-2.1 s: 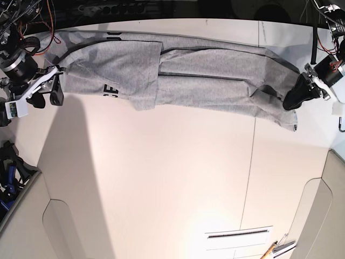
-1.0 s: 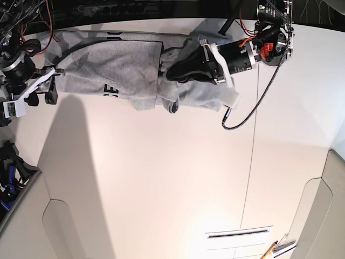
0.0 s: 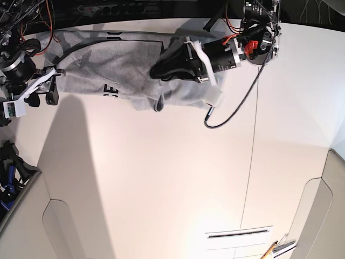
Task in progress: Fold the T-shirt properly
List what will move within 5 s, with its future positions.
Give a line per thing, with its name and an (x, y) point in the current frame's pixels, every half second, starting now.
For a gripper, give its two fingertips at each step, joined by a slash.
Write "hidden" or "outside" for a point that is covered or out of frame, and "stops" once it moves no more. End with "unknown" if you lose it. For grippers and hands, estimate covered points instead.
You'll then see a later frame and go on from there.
grey T-shirt with black lettering: (135, 69) (134, 68) (133, 68) (133, 66) (133, 66) (133, 66) (133, 66) (140, 69) (152, 74) (170, 74) (179, 72)
robot's left gripper: (153, 72)/(152, 71) (150, 80)/(149, 79) (146, 90)/(137, 78) (158, 93)/(149, 80) (158, 96)/(149, 83) (159, 95)/(150, 83) (159, 96)/(150, 83) (229, 101)/(228, 101) (246, 70)/(246, 70) stops
robot's right gripper: (50, 103)/(34, 103) (50, 103)/(34, 103) (48, 103)/(32, 103) outside (51, 65)/(44, 61) (58, 67)/(50, 64) (58, 72)/(58, 71) (53, 86)/(52, 85) (82, 103)/(81, 104) (162, 95)/(160, 96) (196, 83)/(194, 85)

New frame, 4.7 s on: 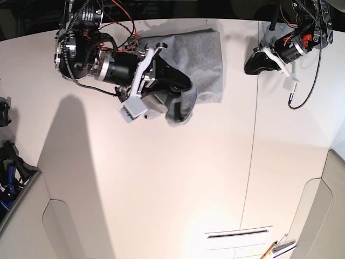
grey T-shirt with black lettering: (177, 74) (181, 70) (181, 70) (181, 69) (180, 69) (180, 69) (202, 73) (194, 97) (154, 110) (113, 103) (73, 96)
robot's left gripper: (245, 69)/(245, 68) (245, 69)/(245, 68) (245, 69)/(245, 69) (270, 89)/(269, 89) (275, 95)/(274, 95) stops
robot's right gripper: (183, 89)/(182, 90) (209, 77)/(197, 88) (230, 83)/(219, 98) (180, 120)/(180, 120) (156, 109)/(156, 110) (165, 82)/(165, 82) (185, 65)/(185, 65) (181, 89)/(181, 89) (121, 96)/(121, 96) (63, 90)/(62, 90) (54, 84)/(54, 84)

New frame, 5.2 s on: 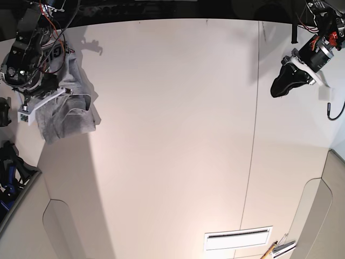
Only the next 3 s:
robot's left gripper: (273, 94)/(272, 94) (276, 98)/(275, 98) (279, 67)/(279, 67) outside outside outside outside
robot's right gripper: (43, 94)/(43, 94) (43, 159)/(42, 159) (55, 78)/(55, 78) outside outside outside outside

